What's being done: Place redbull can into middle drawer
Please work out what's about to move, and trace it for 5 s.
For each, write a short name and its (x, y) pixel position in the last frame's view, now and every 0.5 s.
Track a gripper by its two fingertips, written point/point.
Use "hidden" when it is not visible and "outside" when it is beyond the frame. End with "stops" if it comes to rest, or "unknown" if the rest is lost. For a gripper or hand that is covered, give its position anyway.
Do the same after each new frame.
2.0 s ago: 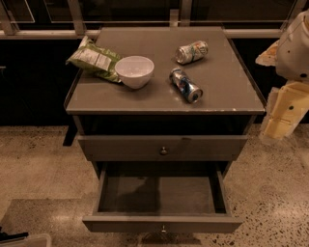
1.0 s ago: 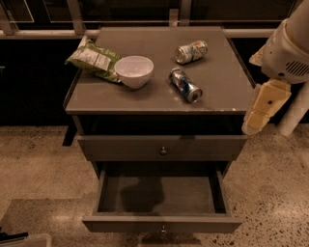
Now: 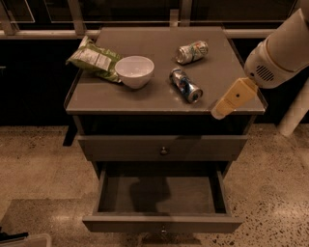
blue and silver Red Bull can: (186, 85) (186, 85) (186, 85) (186, 85) (186, 85) (185, 85) (182, 85) (182, 85) (184, 84) (188, 88) (189, 102)
robot gripper: (216, 115)/(246, 67) (213, 121)/(248, 74) (203, 121)/(240, 78) (186, 115)/(218, 75) (174, 109)/(202, 71) (176, 103)/(197, 75) (180, 96)/(191, 80) (181, 96)/(191, 80) (182, 94)/(194, 78) (188, 100)/(200, 83) (190, 117)/(202, 99)

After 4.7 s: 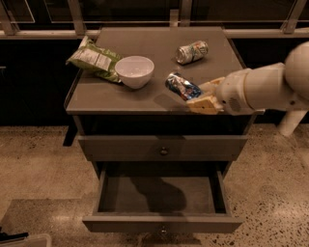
blue and silver Red Bull can: (189, 92) (190, 108) (191, 120) (192, 132) (189, 148) (190, 167) (192, 186) (192, 198) (188, 193) (188, 189) (189, 187)
robot gripper: (189, 104)/(201, 87) (190, 123)/(203, 105) (191, 136)/(204, 119) (191, 148)/(205, 132) (189, 164)/(202, 150) (191, 183)/(203, 170) (193, 201)/(204, 191) (193, 212)/(204, 203) (189, 206)/(199, 197) (189, 199)/(199, 191) (188, 195)/(199, 188)

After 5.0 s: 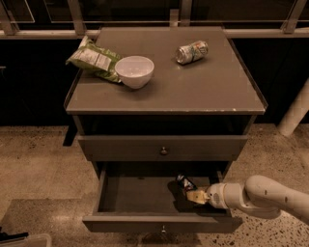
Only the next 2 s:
blue and silver Red Bull can: (189, 187) (189, 189) (188, 192) (186, 198) (184, 203)
robot gripper: (188, 195)/(199, 188) (189, 196)/(199, 190) (187, 198)/(197, 191) (183, 200)/(192, 193) (180, 202)/(188, 195)

